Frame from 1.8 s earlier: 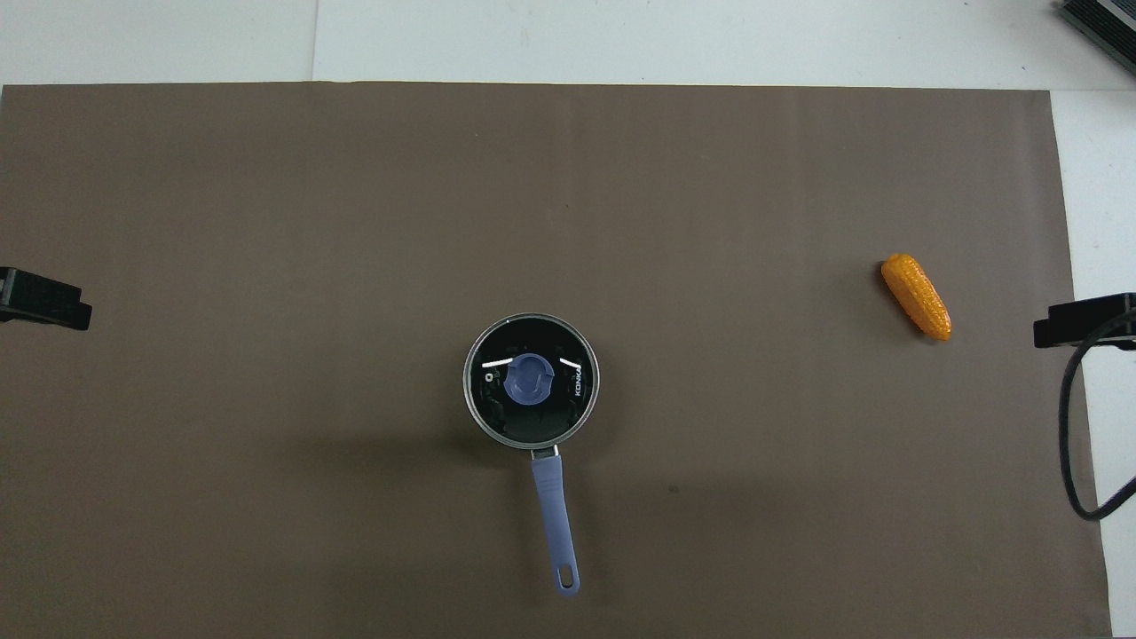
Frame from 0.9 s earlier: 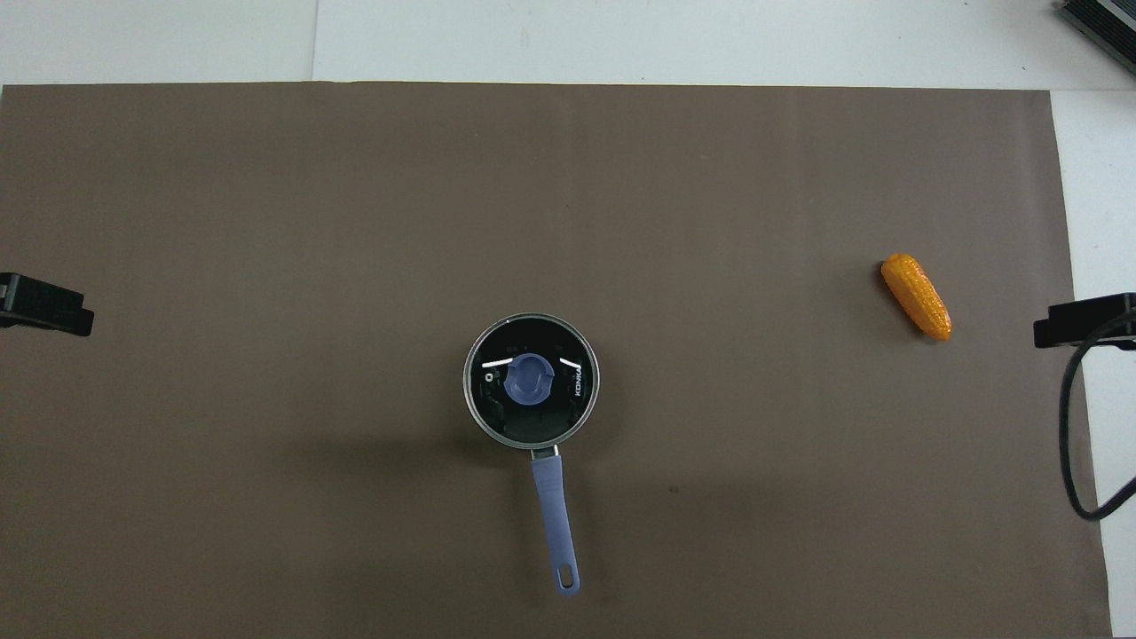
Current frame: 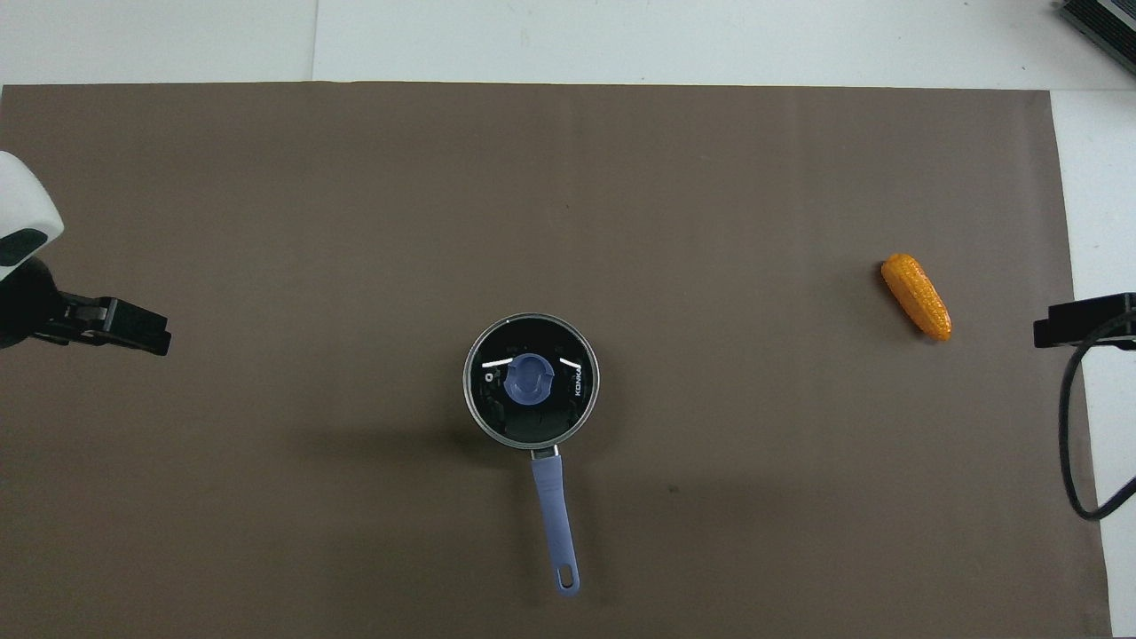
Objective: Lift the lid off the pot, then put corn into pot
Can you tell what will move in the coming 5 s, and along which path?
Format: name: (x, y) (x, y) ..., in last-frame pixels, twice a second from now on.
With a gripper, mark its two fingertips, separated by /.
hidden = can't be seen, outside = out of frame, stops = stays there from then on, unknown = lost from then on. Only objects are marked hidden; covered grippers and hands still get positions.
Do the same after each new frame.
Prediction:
glass lid with blue knob: (531, 380) (531, 380) (531, 380) (531, 380) (531, 380) (531, 380) (531, 380) (534, 377) (511, 360) (392, 321) (305, 300)
robot's left gripper: (217, 342)/(127, 334) (319, 345)/(237, 335) (449, 349)/(374, 344) (523, 360)/(451, 360) (564, 375)/(492, 379) (565, 377)/(495, 382) (555, 375)/(503, 379) (550, 376)/(516, 379) (524, 346)/(490, 350) (399, 314)/(363, 313) (288, 295)/(254, 289)
robot's right gripper: outside/(1045, 334) outside/(1045, 334) outside/(1045, 334) outside/(1045, 334) outside/(1045, 334) outside/(1044, 335) (1055, 300)/(974, 311) (984, 280)/(927, 311) (949, 293)/(907, 331) (936, 294)/(900, 326) (918, 288)/(901, 301)

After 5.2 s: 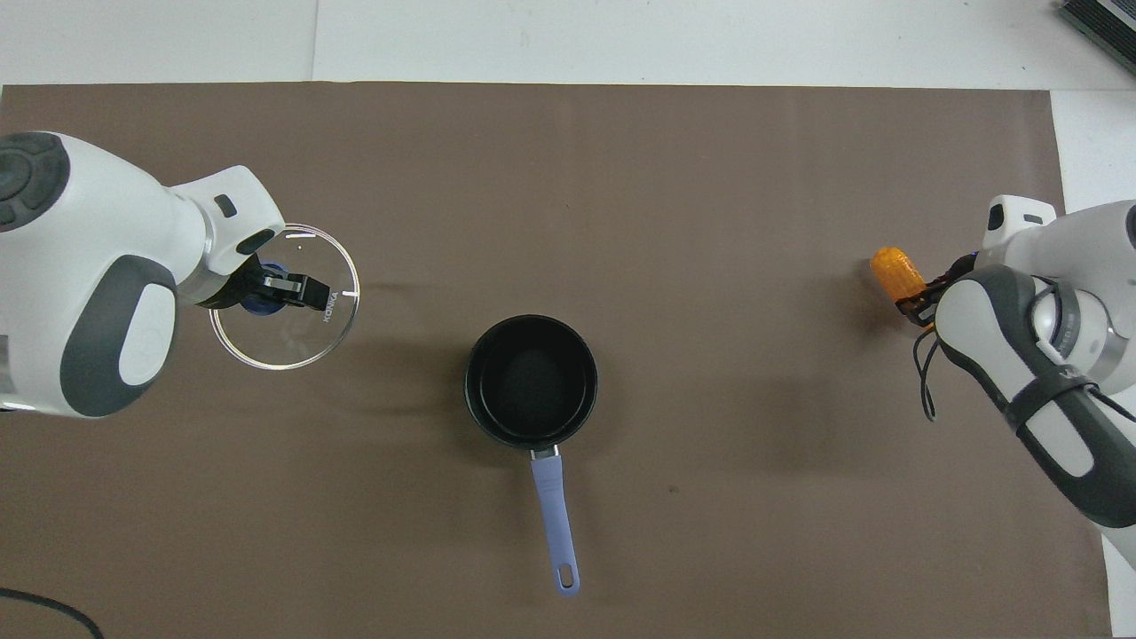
glass lid with blue knob: (284, 296) (221, 300) (233, 317) (245, 316) stops
yellow corn cob: (905, 289) (922, 256) (863, 269) (699, 316) (575, 347) (537, 378) stops
robot's left gripper: (258, 296)/(223, 289) (211, 309)/(178, 301) (244, 313)/(215, 306) (254, 314)/(217, 306) (250, 287)/(187, 276) (220, 252)/(148, 247) (161, 268)/(75, 269) (110, 285)/(11, 286) (128, 297)/(30, 295) (116, 303)/(16, 302) (117, 297)/(17, 295)
robot's right gripper: (926, 271)/(908, 284) (933, 261)/(910, 270) (864, 284)/(835, 288) (679, 350)/(649, 349) (580, 358)/(553, 357) (539, 379)/(514, 380) (545, 383)/(520, 384) (564, 379)/(506, 382) (661, 300)/(587, 298) (833, 254)/(752, 258) (1006, 273)/(914, 280)

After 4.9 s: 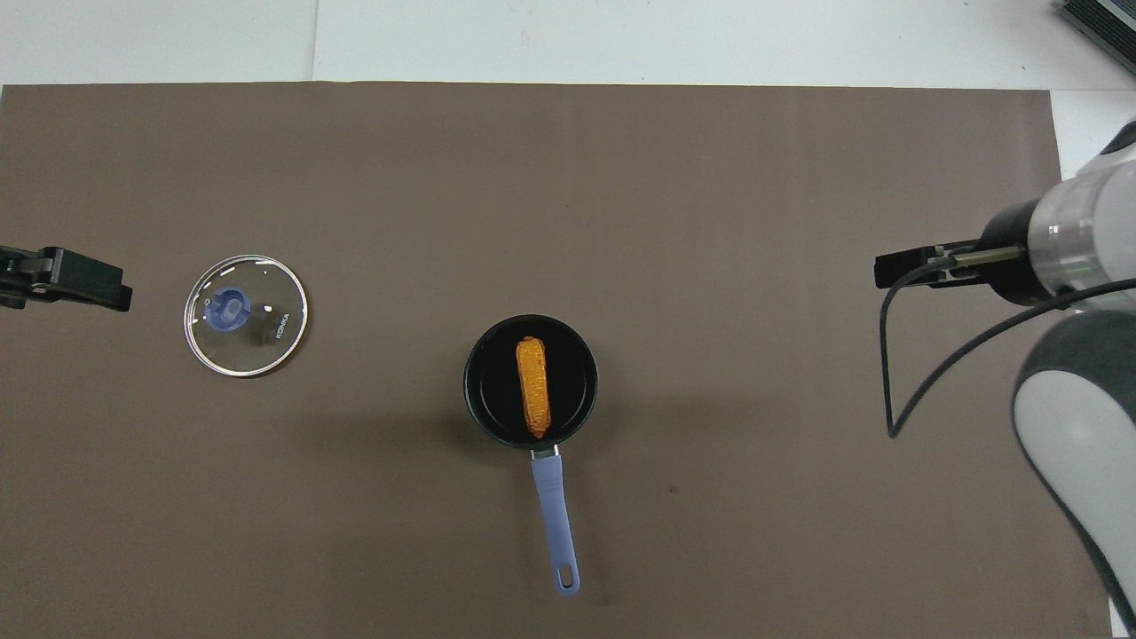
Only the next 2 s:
robot's right gripper: (984, 269)/(894, 276) (1124, 292)/(1022, 293) outside/(1043, 332) outside/(1062, 342) outside/(1064, 330)

